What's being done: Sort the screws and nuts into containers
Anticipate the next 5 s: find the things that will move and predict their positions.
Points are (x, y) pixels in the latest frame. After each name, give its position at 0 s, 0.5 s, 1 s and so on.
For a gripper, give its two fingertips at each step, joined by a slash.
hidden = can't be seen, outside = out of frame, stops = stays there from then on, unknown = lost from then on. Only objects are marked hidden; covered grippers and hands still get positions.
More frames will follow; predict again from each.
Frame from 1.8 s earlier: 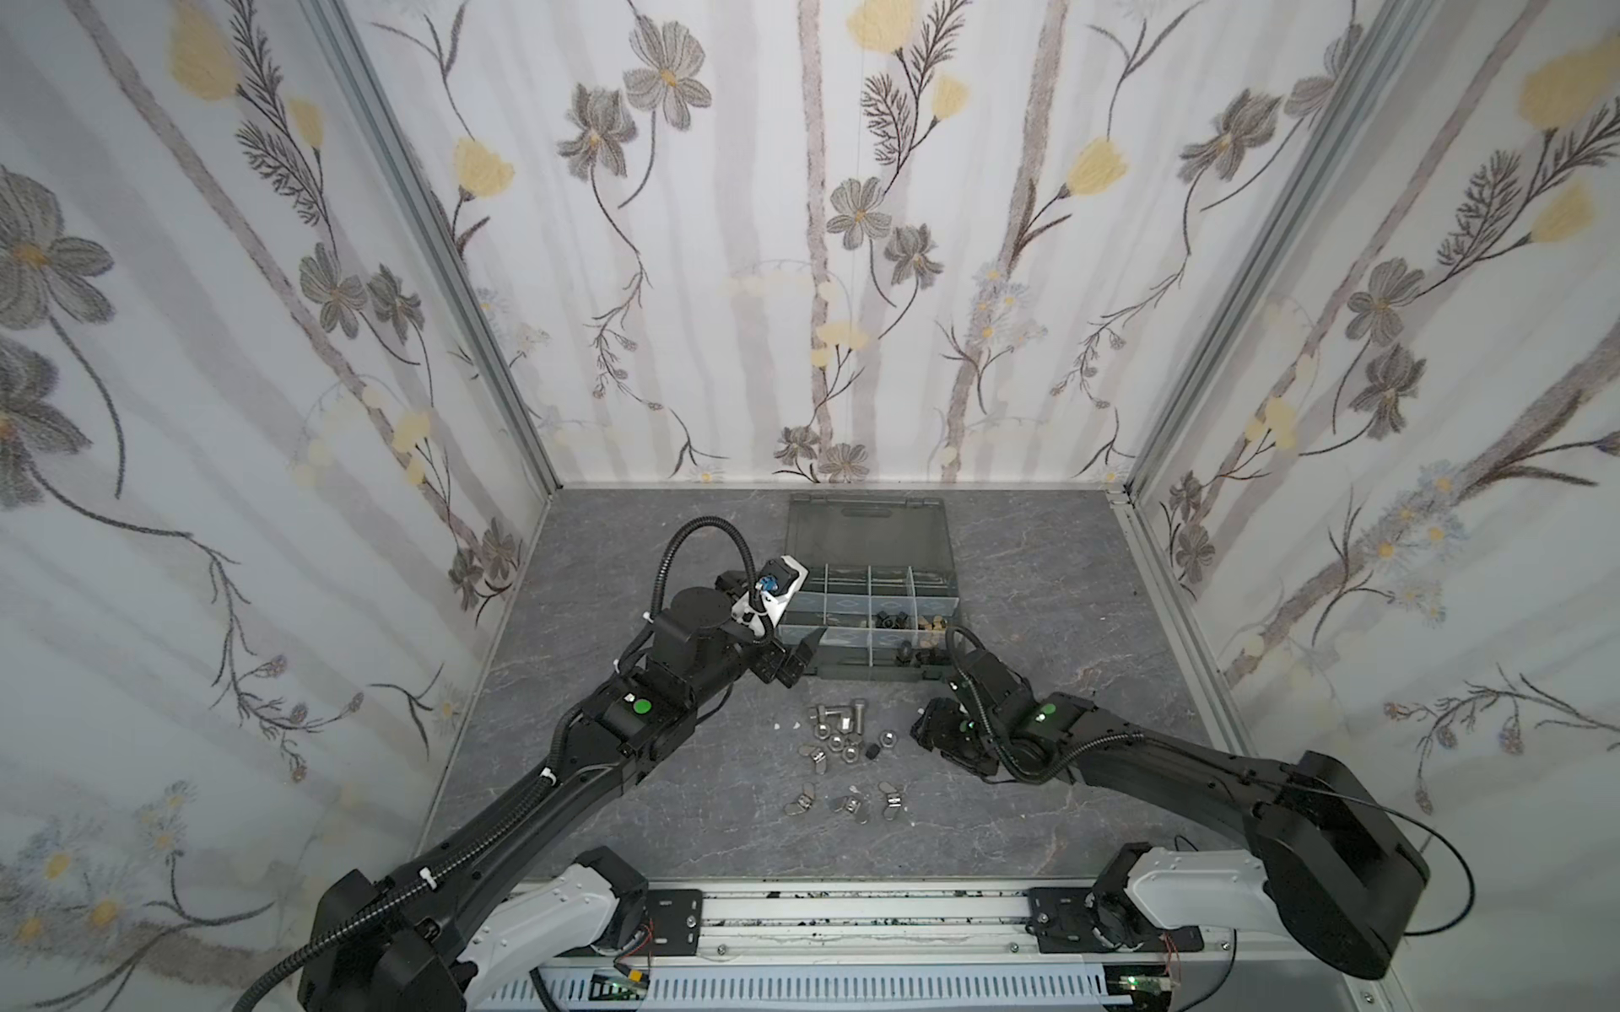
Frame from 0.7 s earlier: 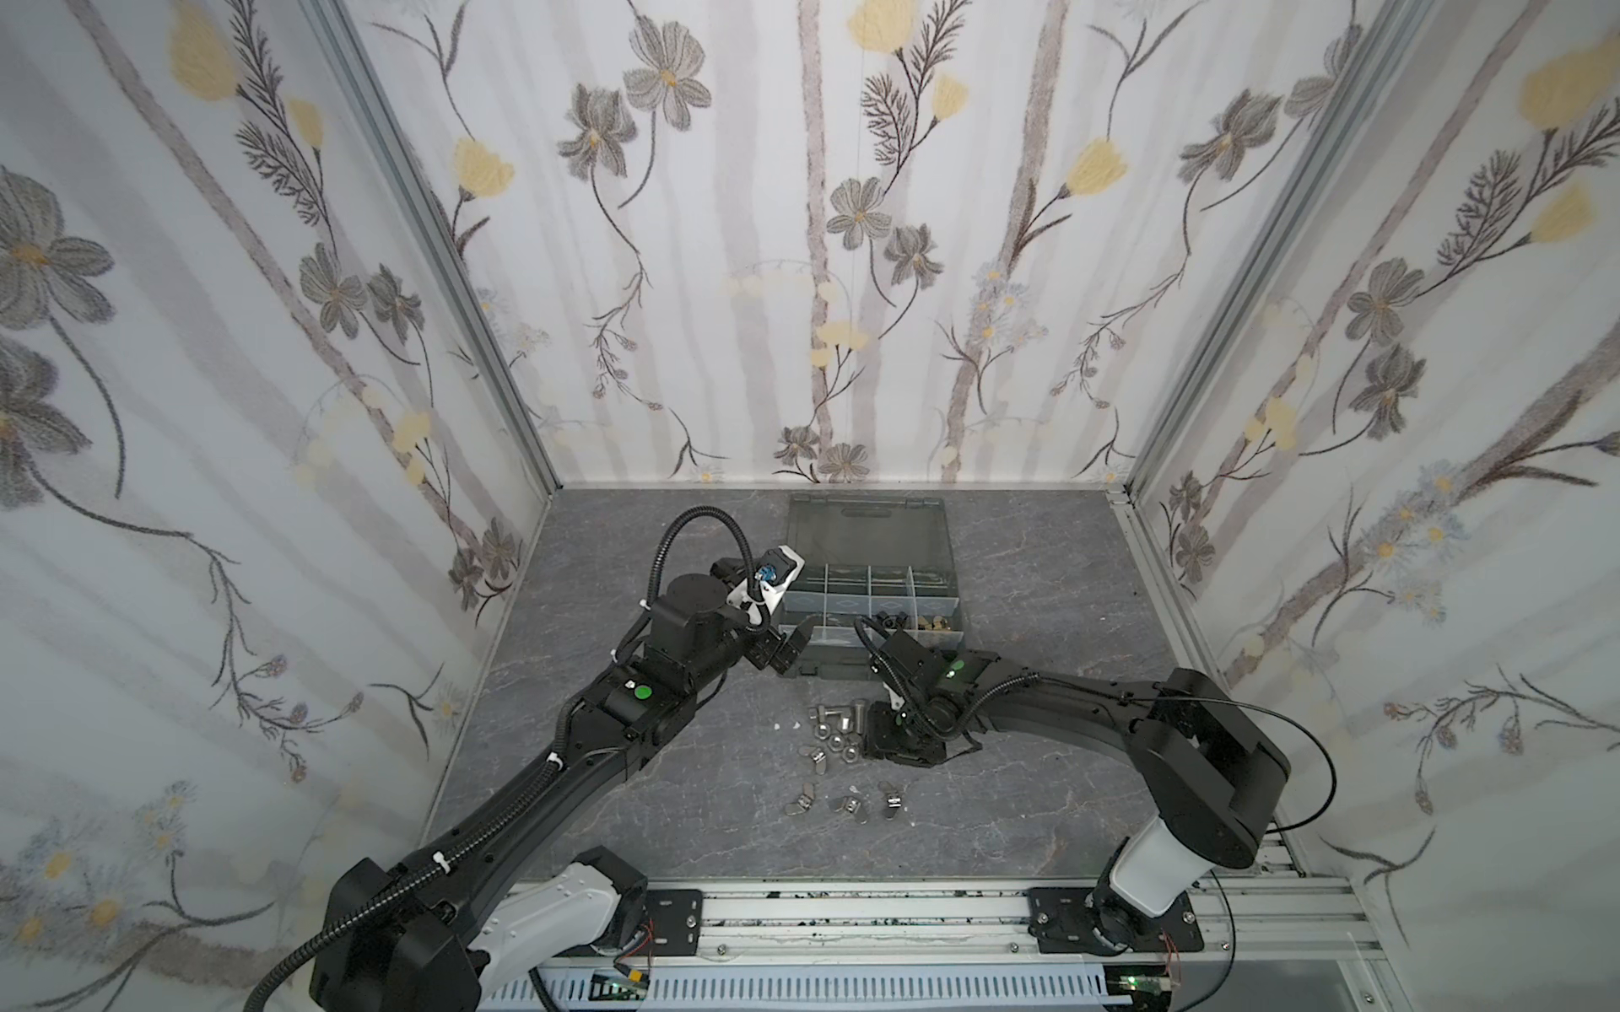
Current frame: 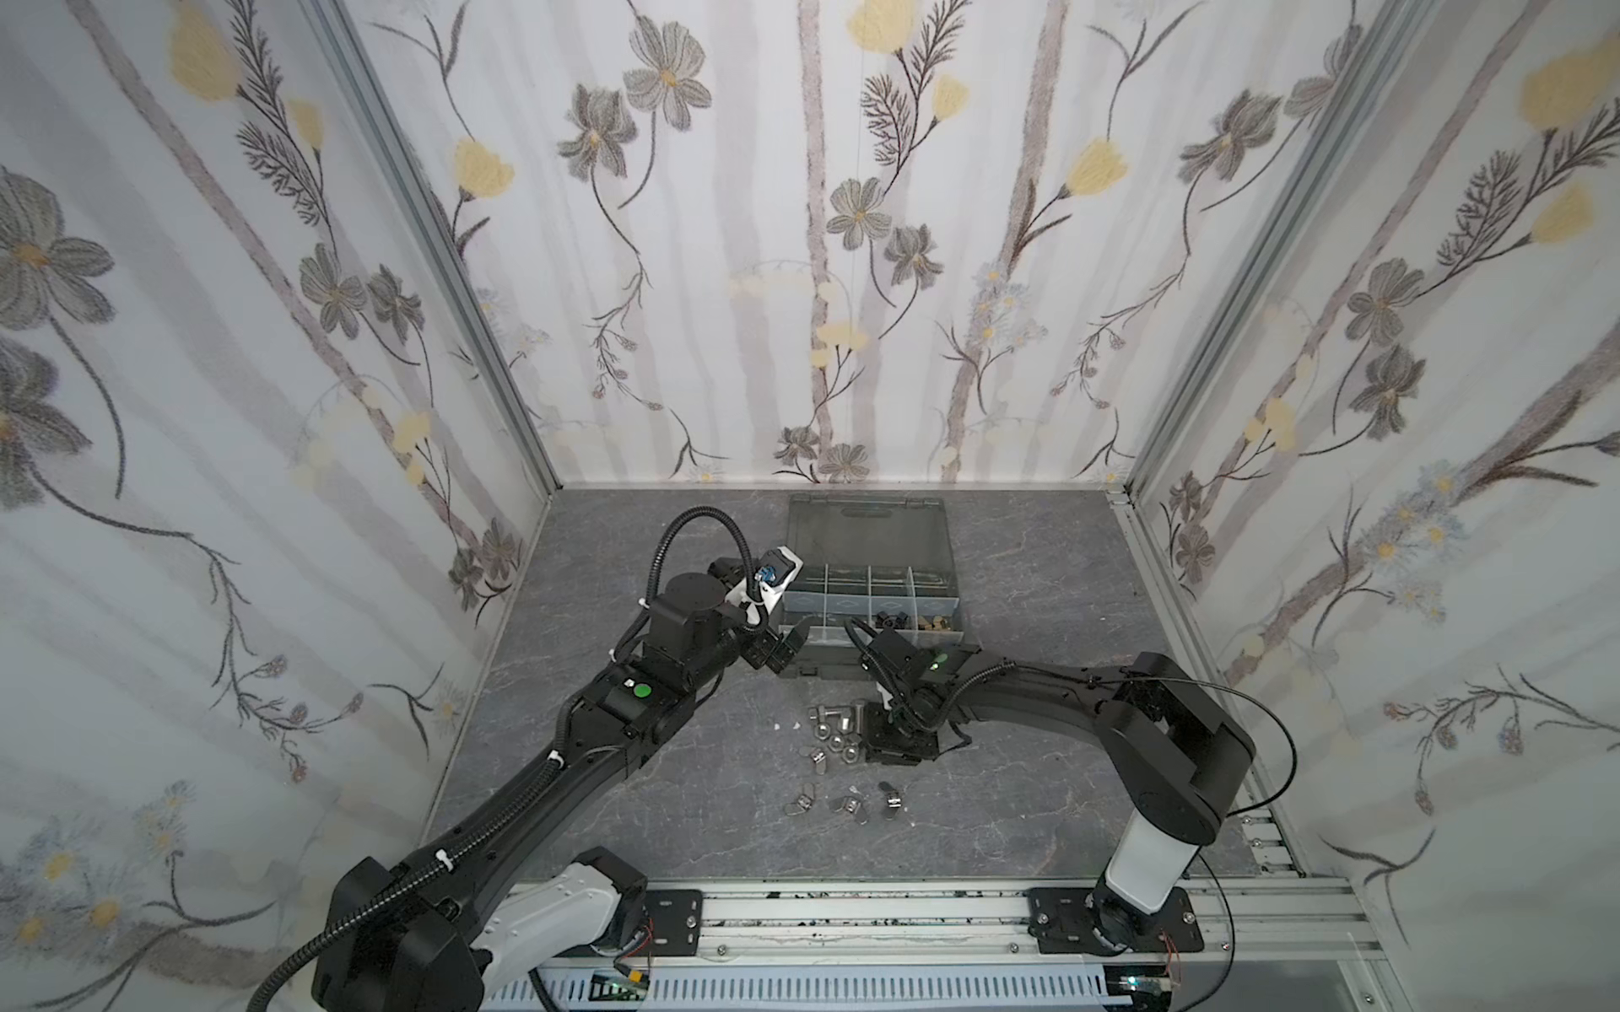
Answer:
right gripper: (866, 749)/(878, 756) (866, 749)/(877, 755) (878, 733)/(888, 738) (905, 659)/(915, 664) (906, 607)/(916, 612) (892, 616)/(902, 621) (884, 642)/(895, 648) (882, 679)/(893, 686) (879, 716)/(891, 724) (868, 741)/(883, 749) (873, 742)/(888, 749)

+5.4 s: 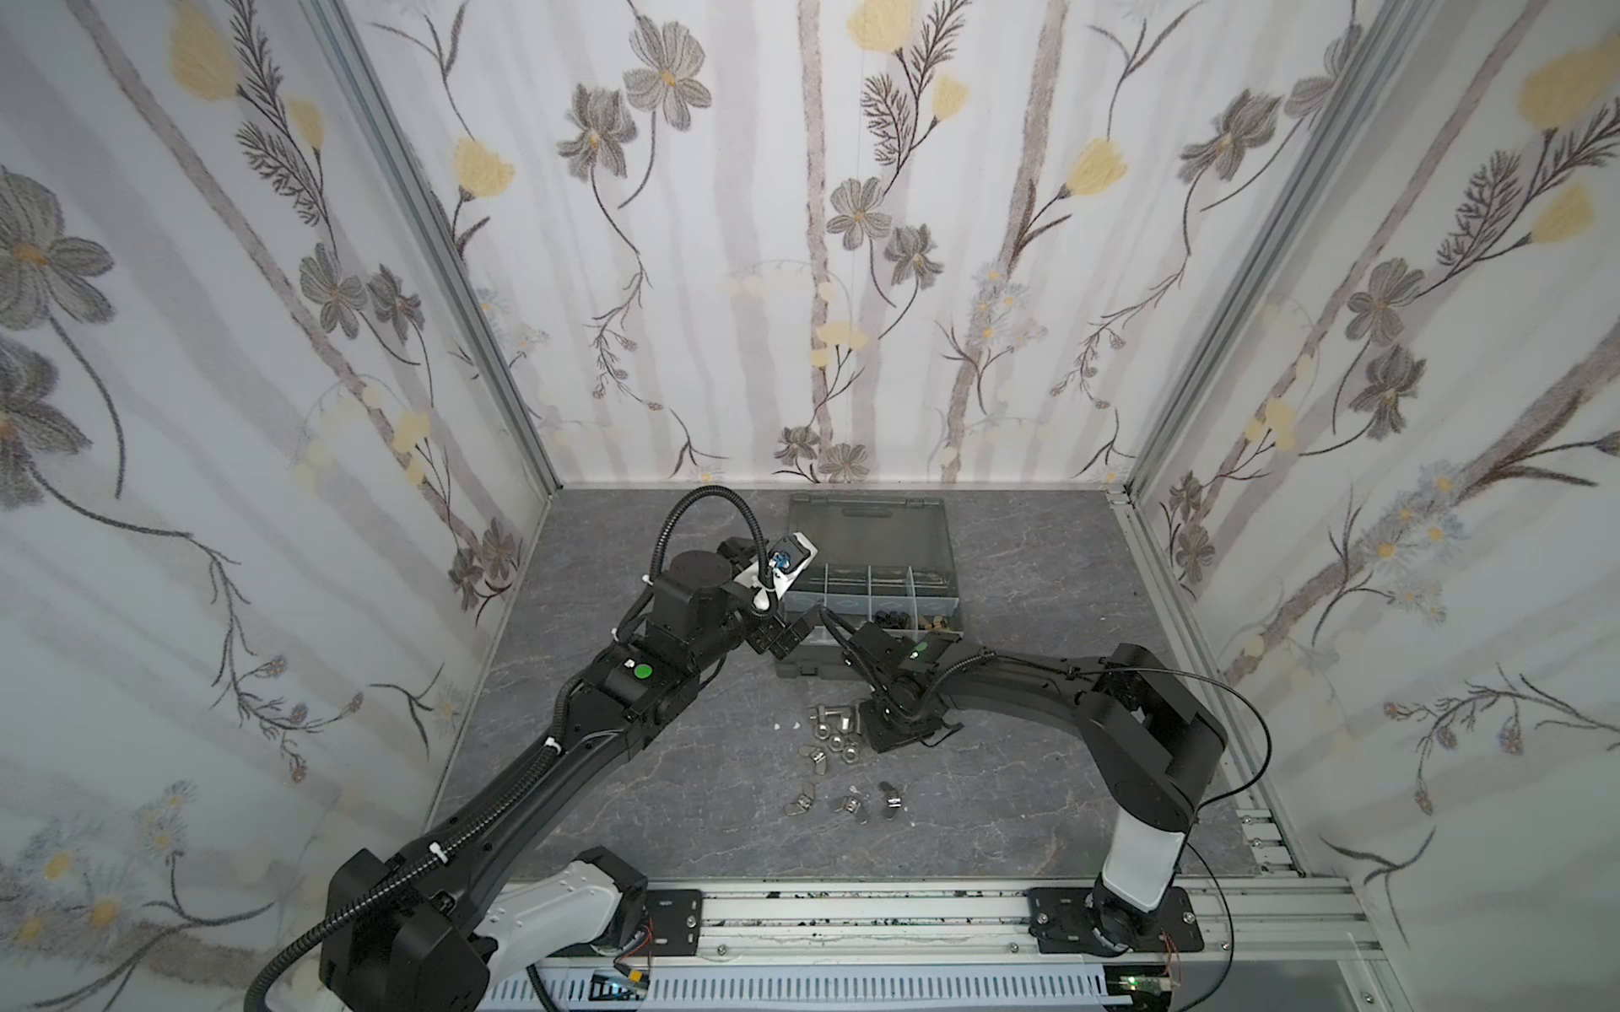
right gripper: (876, 739)/(891, 744) (878, 736)/(888, 741) (885, 641)/(895, 646) (843, 615)/(853, 620) (838, 622)/(850, 627) (836, 667)/(849, 673) (834, 711)/(848, 718) (833, 726)/(848, 732) (833, 721)/(848, 726) (836, 720)/(847, 725) (843, 685)/(853, 690)

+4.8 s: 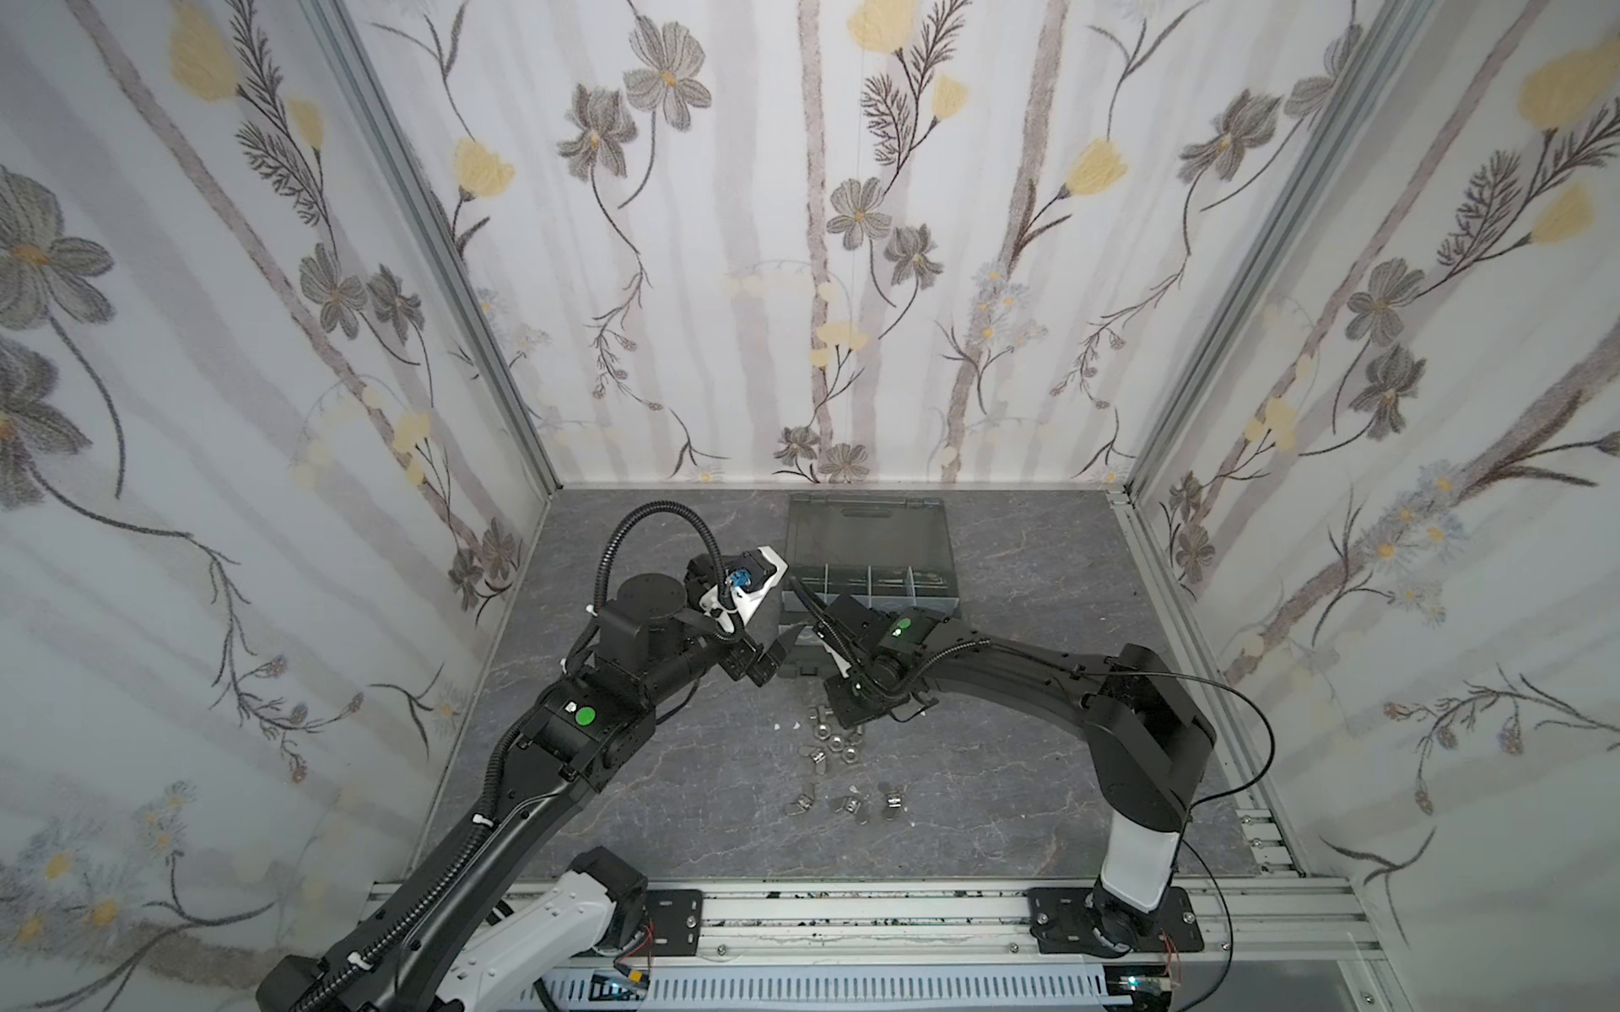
right gripper: (838, 719)/(848, 724) (848, 648)/(858, 653) (840, 637)/(850, 642) (834, 649)/(845, 654) (827, 660)/(842, 667) (842, 696)/(857, 702) (845, 716)/(861, 721) (845, 724)/(861, 727) (845, 721)/(858, 724) (845, 703)/(856, 708) (829, 661)/(839, 666)

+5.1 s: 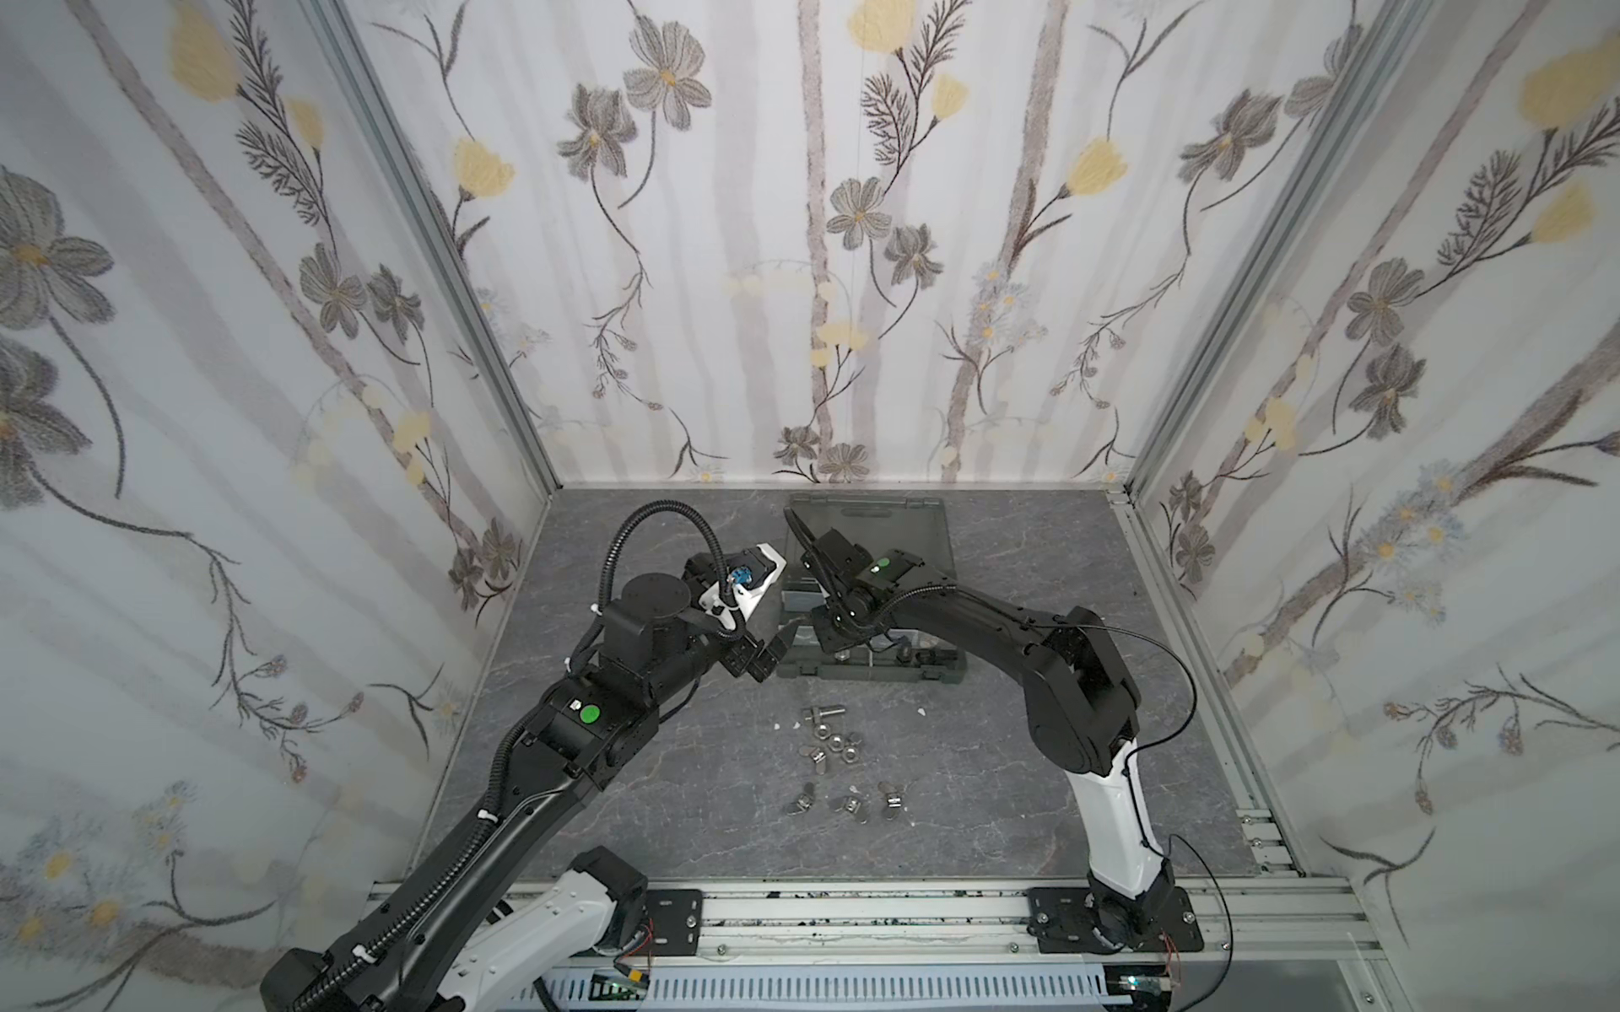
right gripper: (823, 648)/(833, 653) (820, 645)/(830, 650) (822, 652)/(833, 657) (823, 655)/(837, 660) (822, 682)/(837, 690) (819, 720)/(835, 733) (815, 716)/(830, 729) (815, 719)/(828, 731) (821, 712)/(831, 722) (834, 680)/(844, 689) (838, 656)/(848, 664)

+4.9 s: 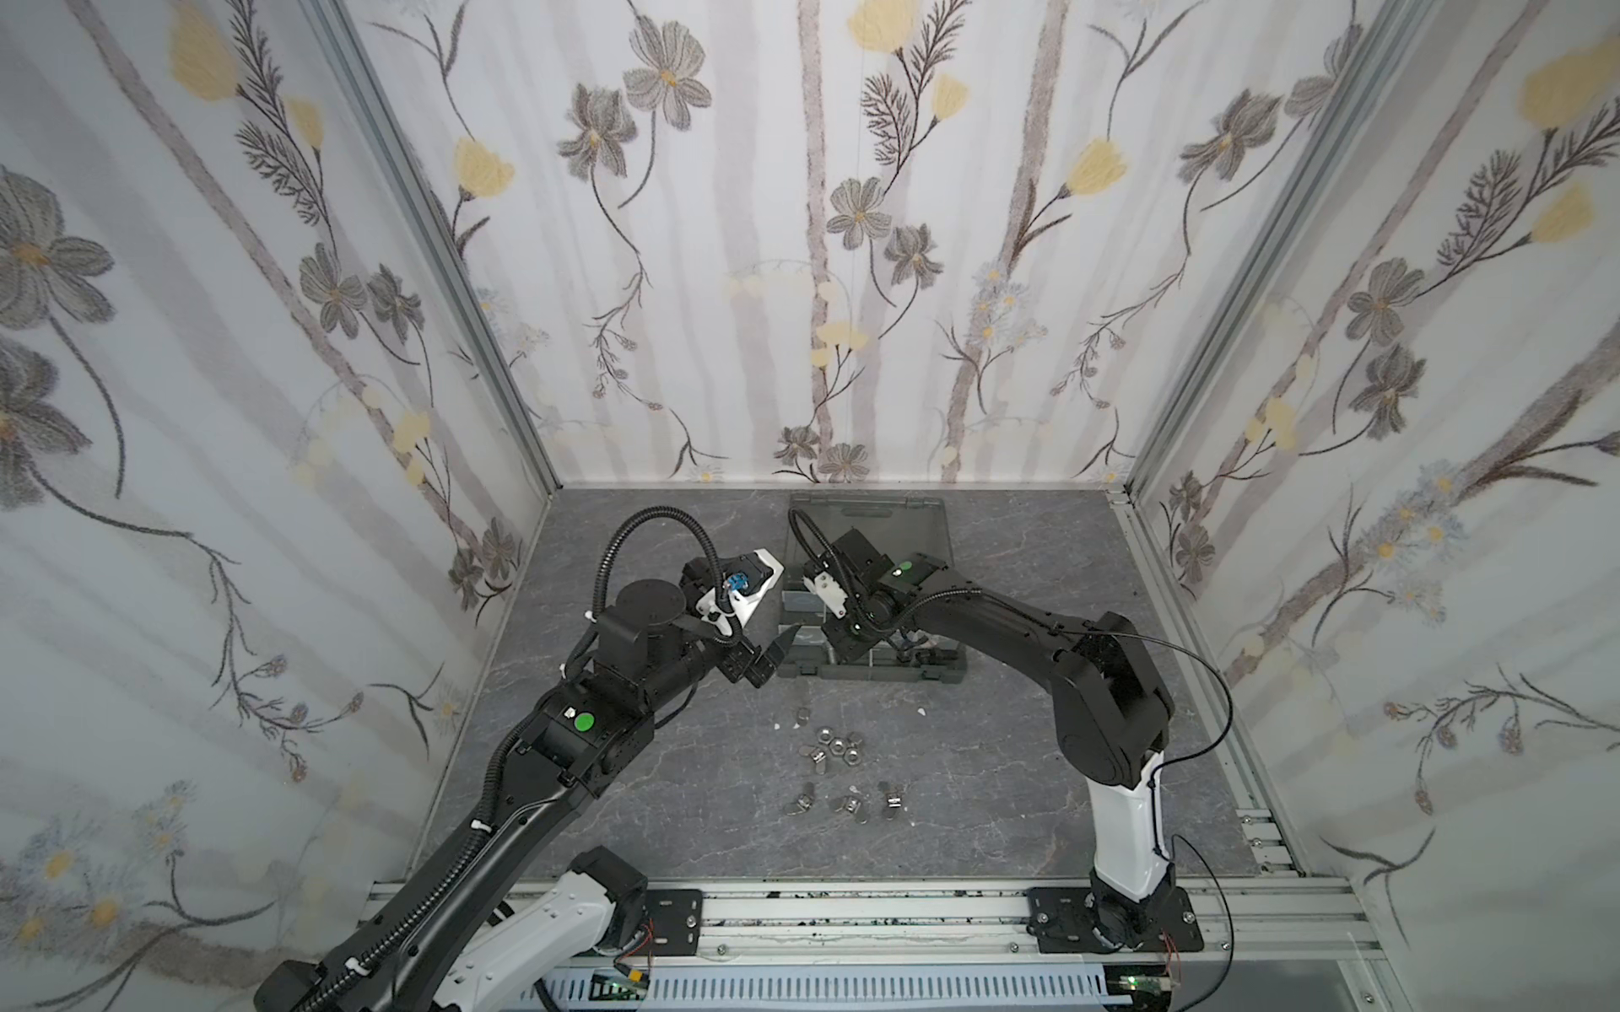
right gripper: (838, 655)/(848, 663) (838, 660)/(848, 668) (835, 658)/(850, 670) (852, 665)/(867, 678) (864, 711)/(879, 721) (846, 751)/(862, 762) (841, 751)/(856, 760) (845, 747)/(856, 755) (895, 681)/(905, 686) (898, 619)/(908, 624) (858, 618)/(868, 623)

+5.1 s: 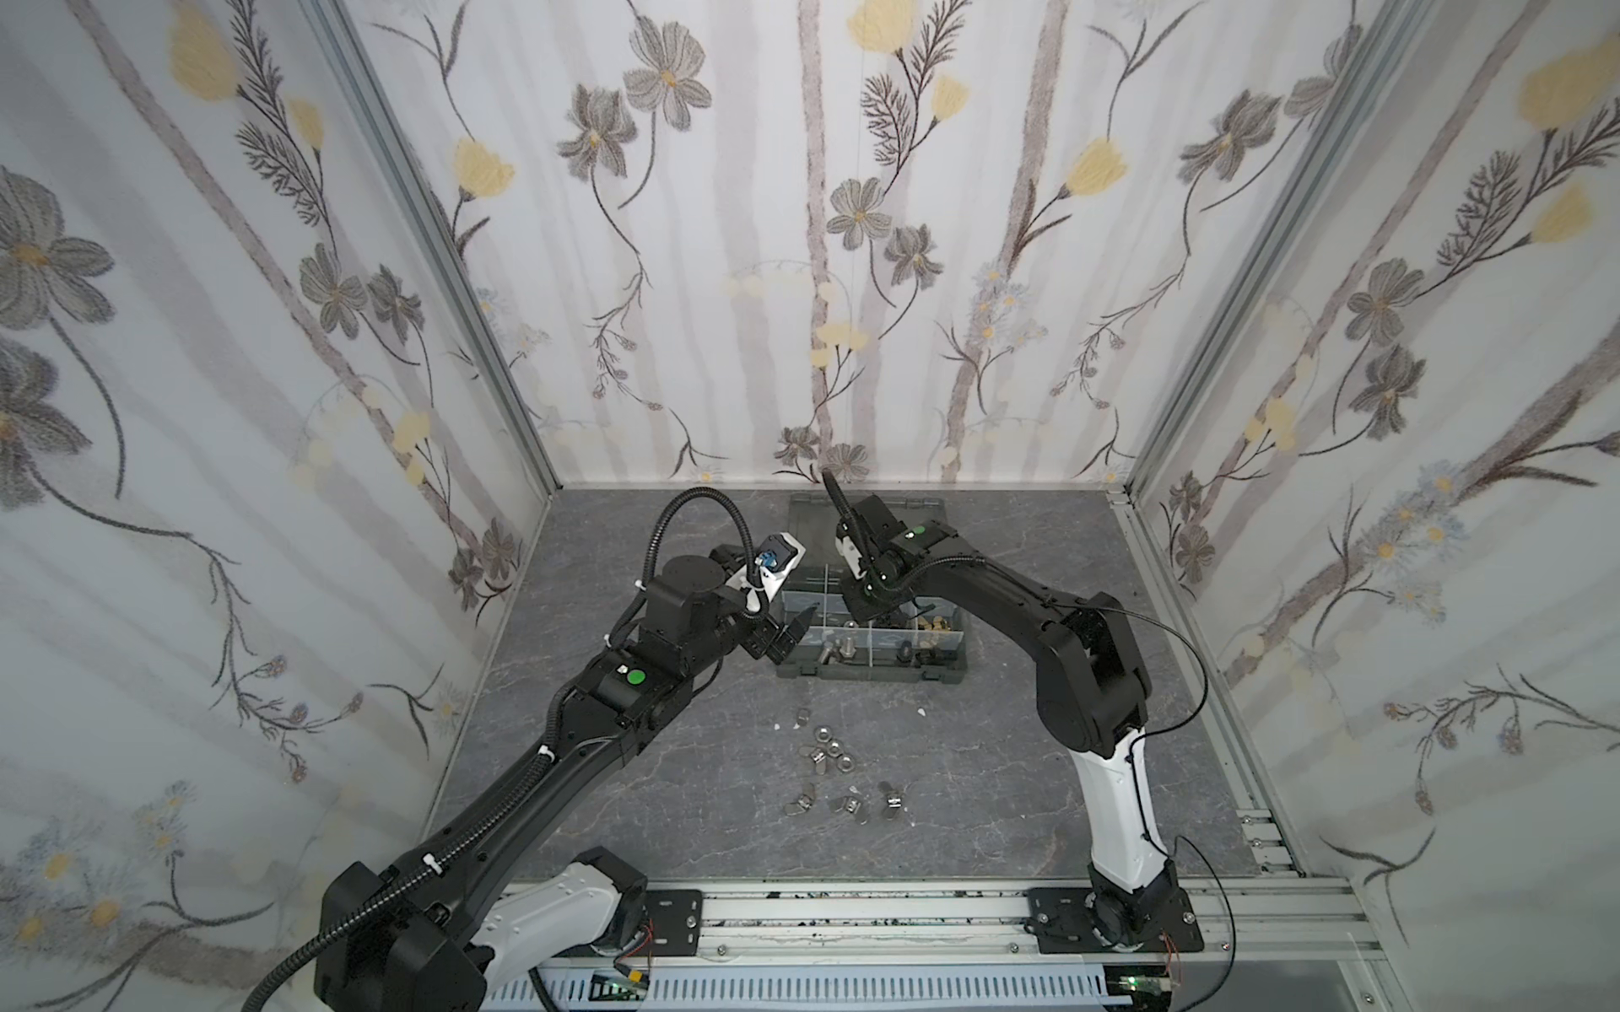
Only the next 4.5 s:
left gripper: (802, 597)/(818, 607) (800, 597)/(815, 607) (796, 598)/(811, 608) (789, 603)/(804, 613) (787, 606)/(802, 616) (787, 610)/(802, 620) (785, 613)/(800, 623) (781, 615)/(796, 625) stops
right gripper: (850, 617)/(861, 622) (840, 624)/(852, 631) (851, 645)/(864, 652) (881, 756)/(897, 763) (875, 806)/(893, 811) (880, 807)/(895, 812) (868, 753)/(881, 758) (847, 667)/(860, 672) (810, 620)/(823, 625) (788, 607)/(802, 612)

